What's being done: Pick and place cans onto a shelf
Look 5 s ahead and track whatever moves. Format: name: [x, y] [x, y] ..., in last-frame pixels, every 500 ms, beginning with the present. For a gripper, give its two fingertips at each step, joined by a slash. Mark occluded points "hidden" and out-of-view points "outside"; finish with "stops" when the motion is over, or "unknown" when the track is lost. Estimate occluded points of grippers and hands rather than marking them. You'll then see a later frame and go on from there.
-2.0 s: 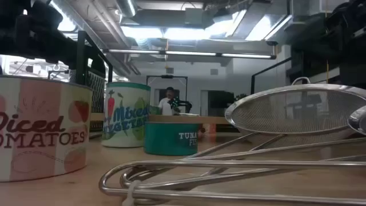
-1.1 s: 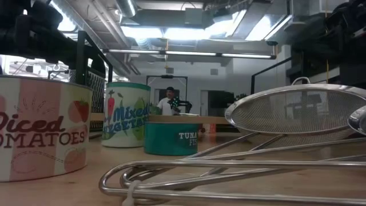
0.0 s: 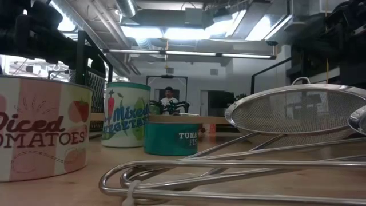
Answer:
robot's right gripper: [294, 43]/[292, 44] [296, 23]/[294, 25] [293, 17]/[292, 19] [292, 16]/[286, 26] outside/[277, 11] [232, 26]/[237, 31] [208, 56]/[213, 58] [204, 93]/[209, 93] [205, 106]/[210, 106] [203, 115]/[207, 114] [204, 117]/[207, 116]

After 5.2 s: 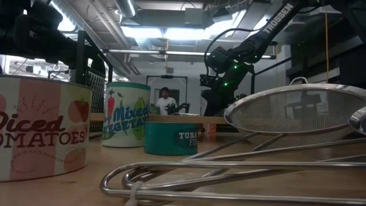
pink Saucy O's can: [206, 125] [211, 125] [213, 108] [225, 89] [240, 81] [229, 93] [221, 102] stops
robot's right gripper: [204, 117]/[206, 117] [207, 117]/[207, 117] [212, 100]/[212, 100] [223, 64]/[222, 65] [243, 66]/[241, 66] [228, 84]/[226, 84] [233, 88]/[230, 89] [236, 90]/[226, 91] [227, 66]/[219, 68] [218, 76]/[218, 79] [224, 91]/[224, 94]

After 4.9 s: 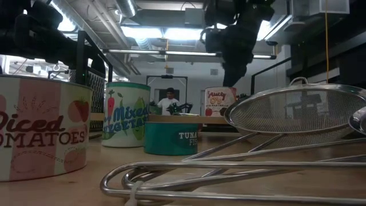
pink Saucy O's can: [221, 103] [222, 103] [236, 96] [250, 93] [255, 105] stops
robot's left gripper: [98, 52]/[95, 50] [98, 52]/[95, 50] [98, 52]/[95, 50] [98, 52]/[95, 50] [98, 52]/[95, 50] [98, 52]/[95, 50] [98, 52]/[95, 50] [98, 52]/[95, 50] [99, 41]/[96, 39] stops
robot's right gripper: [225, 89]/[225, 92] [225, 96]/[225, 98] [231, 90]/[231, 90] [250, 88]/[250, 88] [249, 98]/[249, 98] [251, 98]/[248, 99] [247, 93]/[244, 94] [220, 57]/[218, 60] [198, 49]/[199, 50] [183, 64]/[184, 65] [169, 91]/[174, 88]

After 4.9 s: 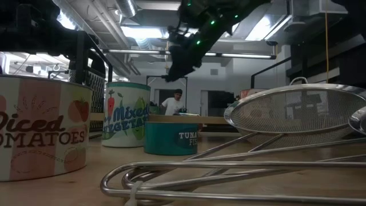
robot's right gripper: [168, 82]/[173, 81] [169, 103]/[174, 99] [172, 114]/[175, 109] [178, 116]/[181, 110] [183, 117]/[186, 112] [184, 118]/[188, 113] [185, 118]/[188, 113] [185, 118]/[189, 114] [186, 119]/[190, 115] [185, 121]/[189, 117] [183, 120]/[186, 118]

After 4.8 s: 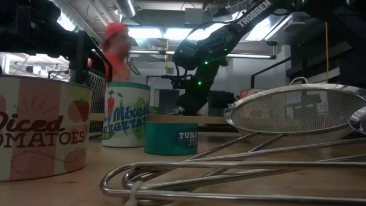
green and red can: [150, 121] [150, 121] [150, 121] [150, 121] [150, 121] [149, 121] [148, 121] [148, 121] [151, 121] [158, 119] [172, 105]
robot's right gripper: [186, 121]/[189, 118] [181, 118]/[185, 115] [181, 122]/[185, 119] [179, 121]/[182, 119] [180, 121]/[182, 120] [181, 121]/[181, 121] [180, 121]/[181, 120] [176, 120]/[180, 117] [176, 118]/[177, 118] [176, 117]/[176, 117] [187, 101]/[187, 101]

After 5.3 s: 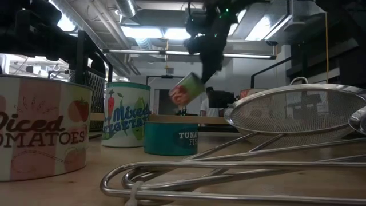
green and red can: [187, 90] [209, 77] [222, 86] [224, 91] [225, 91] [224, 91] [224, 93] [228, 97] [228, 101] stops
robot's left gripper: [98, 48]/[96, 45] [98, 48]/[96, 45] [98, 48]/[95, 46] [98, 48]/[95, 46] [98, 48]/[95, 46] [98, 48]/[95, 46] [98, 48]/[95, 46] [98, 48]/[95, 46] [98, 48]/[95, 46] [95, 16]/[92, 12] outside
robot's right gripper: [204, 82]/[204, 82] [224, 69]/[224, 69] [236, 77]/[236, 77] [237, 80]/[237, 80] [238, 77]/[239, 77] [238, 77]/[239, 78] [236, 78]/[237, 79] [235, 78]/[237, 79] [233, 78]/[235, 80] [241, 57]/[242, 59] [238, 18]/[238, 20]

